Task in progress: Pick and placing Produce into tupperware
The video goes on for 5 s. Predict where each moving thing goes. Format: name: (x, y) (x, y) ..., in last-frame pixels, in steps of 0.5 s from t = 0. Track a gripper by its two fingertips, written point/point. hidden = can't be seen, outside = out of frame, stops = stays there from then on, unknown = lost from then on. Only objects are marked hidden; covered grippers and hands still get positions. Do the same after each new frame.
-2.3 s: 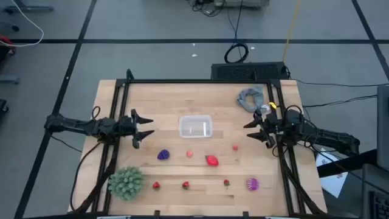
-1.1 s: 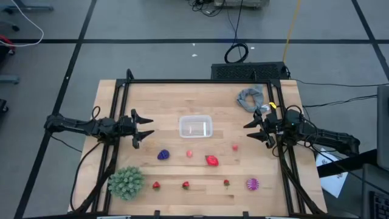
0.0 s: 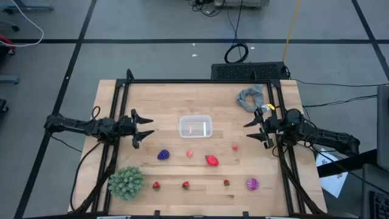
robot's left gripper: (154, 122)/(155, 132) (154, 121)/(154, 131) (152, 118)/(153, 127) (141, 100)/(144, 111) (149, 97)/(155, 107) (153, 122)/(160, 129) (154, 138)/(161, 145) (155, 144)/(163, 150) (156, 144)/(163, 151) (156, 144)/(163, 151) (157, 151)/(165, 159)
robot's right gripper: (245, 136)/(242, 128) (245, 136)/(243, 128) (254, 131)/(250, 123) (258, 122)/(255, 113) (241, 112)/(240, 103) (240, 102)/(241, 93) stops

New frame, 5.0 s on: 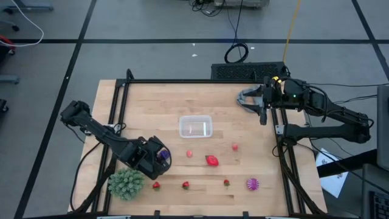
robot's left gripper: (157, 151)/(165, 159) (154, 148)/(165, 159) (154, 151)/(165, 163) (156, 152)/(167, 164) (160, 152)/(170, 164) (158, 151)/(169, 162) (161, 150)/(171, 162) (160, 149)/(170, 161) (161, 151)/(169, 160) (162, 152)/(168, 158) (166, 145)/(171, 151)

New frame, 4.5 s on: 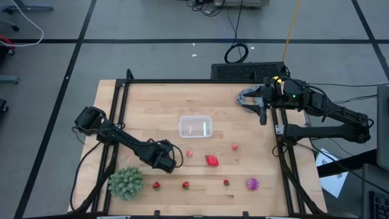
robot's left gripper: (162, 152)/(168, 158) (166, 145)/(171, 151) (183, 121)/(188, 128) (188, 120)/(192, 126) (187, 120)/(191, 127) (186, 121)/(191, 128) (186, 121)/(191, 129) (190, 120)/(196, 129) (178, 127)/(185, 136) (177, 152)/(185, 162) (183, 151)/(189, 160)
robot's right gripper: (242, 104)/(243, 96) (241, 104)/(242, 95) (241, 104)/(242, 95) (241, 106)/(242, 97) (240, 107)/(240, 98) (240, 107)/(240, 98) (240, 107)/(240, 98) (240, 107)/(240, 98) (240, 109)/(241, 100) (241, 115)/(241, 106) (241, 124)/(240, 116)

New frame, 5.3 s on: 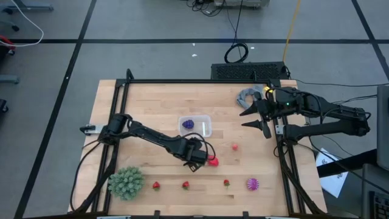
robot's left gripper: (186, 149)/(192, 158) (187, 151)/(193, 159) (188, 152)/(192, 158) (189, 152)/(192, 157) (184, 145)/(188, 150) (187, 126)/(190, 131) stops

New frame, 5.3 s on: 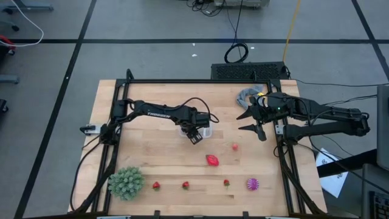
robot's left gripper: (188, 128)/(191, 133) (188, 128)/(191, 133) (188, 125)/(193, 132) (188, 126)/(193, 133) (187, 126)/(192, 132) (186, 115)/(193, 121) (179, 141)/(185, 149) (168, 170)/(174, 178) (157, 183)/(167, 186) (155, 185)/(165, 187) (153, 184)/(162, 186)
robot's right gripper: (238, 128)/(236, 119) (238, 128)/(236, 119) (238, 128)/(236, 120) (238, 128)/(236, 120) (238, 128)/(236, 120) (238, 128)/(236, 120) (239, 130)/(237, 121) (239, 135)/(237, 126) stops

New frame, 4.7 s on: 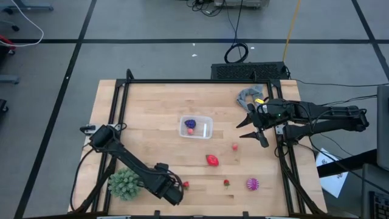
robot's left gripper: (154, 184)/(163, 186) (153, 183)/(163, 185) (152, 184)/(161, 186) (152, 184)/(161, 187) (152, 184)/(161, 187) (154, 185)/(160, 187) (159, 177)/(164, 179) (183, 133)/(188, 137) (199, 123)/(202, 127) (200, 126)/(203, 130) (199, 127)/(202, 130)

